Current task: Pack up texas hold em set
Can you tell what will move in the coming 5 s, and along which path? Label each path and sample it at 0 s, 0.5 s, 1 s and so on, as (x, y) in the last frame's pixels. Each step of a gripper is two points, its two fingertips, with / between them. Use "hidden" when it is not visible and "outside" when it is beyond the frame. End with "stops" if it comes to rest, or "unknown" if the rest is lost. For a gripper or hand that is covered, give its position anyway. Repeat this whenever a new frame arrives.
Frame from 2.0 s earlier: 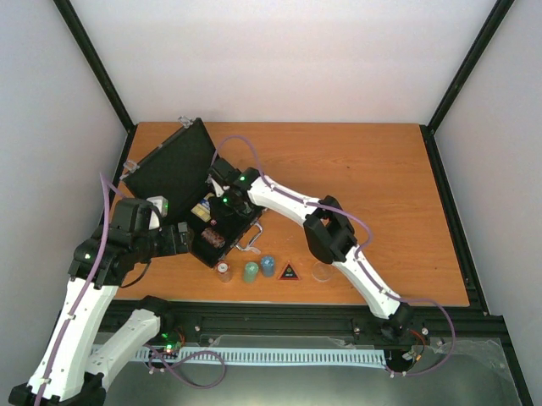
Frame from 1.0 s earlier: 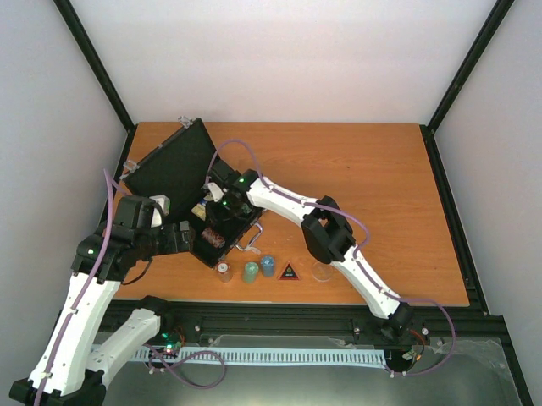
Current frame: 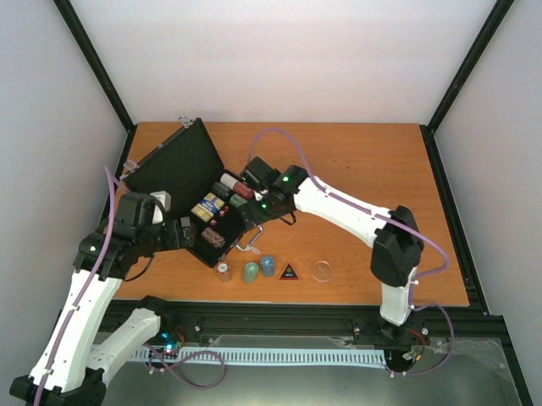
robot's right gripper: (246, 222)/(276, 210) (308, 262)/(341, 256) (307, 272)/(338, 268) (284, 266)/(312, 258) (274, 277)/(302, 267) (273, 278)/(300, 268) (273, 276)/(297, 268) (274, 275)/(298, 268) (280, 274)/(294, 269) (276, 274)/(301, 265) (281, 286)/(306, 273)

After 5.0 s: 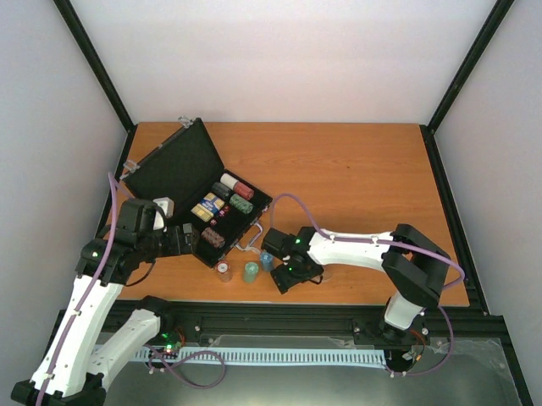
robot's right gripper: (281, 286)/(307, 274) (279, 287)/(304, 275) (283, 285)/(302, 276) (279, 274)/(298, 265) (268, 247)/(289, 239) (237, 221)/(256, 214) (223, 223)/(242, 219) (219, 223)/(238, 222) (213, 224)/(239, 223) (209, 221)/(238, 216) (260, 221)/(291, 214)

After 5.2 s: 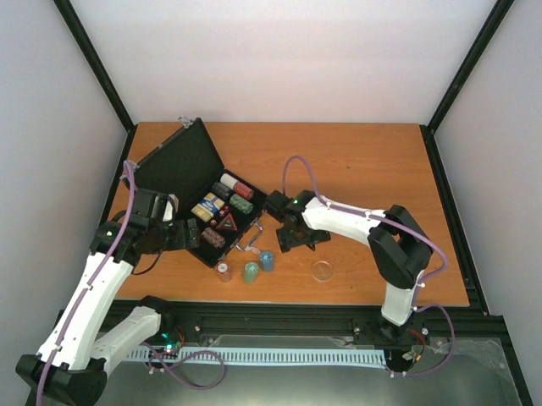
clear round dealer button: (322, 271) (322, 271) (322, 271) (322, 271) hidden hidden hidden (233, 221) stops
robot's right gripper: (290, 245)/(320, 237) (302, 267)/(333, 263) (305, 273)/(333, 270) (312, 273)/(332, 271) (284, 233)/(304, 230) (240, 207)/(258, 204) (219, 219)/(237, 215) (225, 225)/(242, 220) (224, 223)/(242, 218) (218, 224)/(246, 215) (222, 215)/(250, 206)

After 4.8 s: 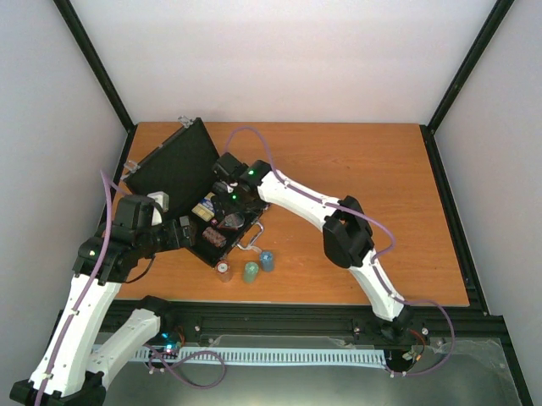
blue chip stack: (267, 261) (267, 261) (267, 261) (267, 261) (267, 261) (252, 253) (213, 229) (189, 217) (192, 222) (196, 224) (197, 225)
robot's left gripper: (163, 232)/(196, 227) (163, 232)/(196, 227) (164, 231)/(197, 225) (162, 232)/(195, 227) (162, 232)/(195, 227) (157, 226)/(191, 221) (143, 221)/(179, 215) (141, 227)/(177, 222) (141, 231)/(177, 225) stops
robot's right gripper: (218, 215)/(246, 206) (249, 233)/(277, 221) (257, 254)/(282, 241) (258, 263)/(280, 252) (262, 264)/(273, 258) (251, 246)/(263, 240) (203, 219)/(215, 215) (184, 215)/(195, 212) (185, 219)/(195, 216) (184, 226)/(204, 218) (182, 216)/(210, 202)

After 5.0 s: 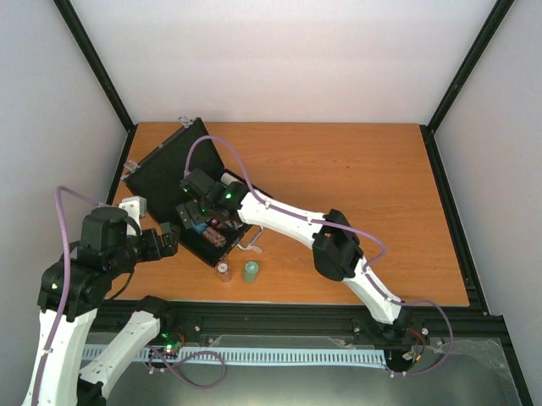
orange-brown chip stack: (224, 271) hidden (224, 271) (224, 271) (224, 271) hidden hidden hidden hidden hidden (189, 235)
robot's right gripper: (183, 215)/(211, 201) (220, 270)/(241, 246) (213, 274)/(233, 251) (216, 281)/(233, 263) (220, 275)/(229, 266) (214, 261)/(224, 252) (181, 230)/(192, 224) (177, 231)/(188, 225) (177, 241)/(196, 229) (199, 239)/(225, 221) (243, 263)/(266, 245)

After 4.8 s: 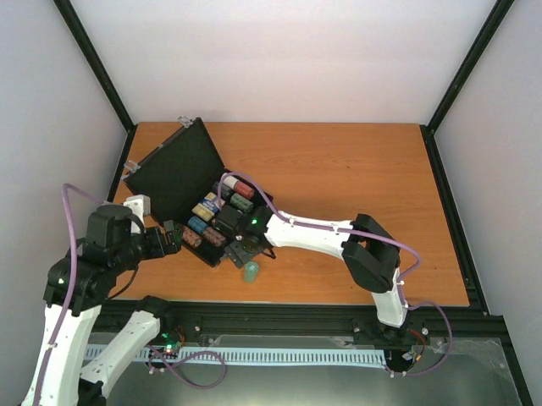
green chip stack: (251, 271) (251, 271) hidden hidden hidden hidden hidden hidden hidden (204, 247) (204, 247)
robot's left gripper: (148, 233)/(183, 227) (150, 231)/(184, 225) (150, 232)/(185, 226) (150, 232)/(185, 226) (148, 235)/(183, 229) (147, 236)/(182, 230) (147, 238)/(182, 233) (147, 239)/(182, 233) (146, 237)/(181, 231) (139, 199)/(178, 193) (144, 135)/(181, 128)
robot's right gripper: (237, 257)/(260, 239) (242, 268)/(265, 251) (248, 279)/(266, 265) (250, 275)/(260, 268) (220, 248)/(230, 242) (199, 244)/(209, 239) (197, 243)/(207, 237) (195, 248)/(209, 241) (197, 247)/(224, 231) (229, 224)/(259, 213) (263, 210)/(293, 202)

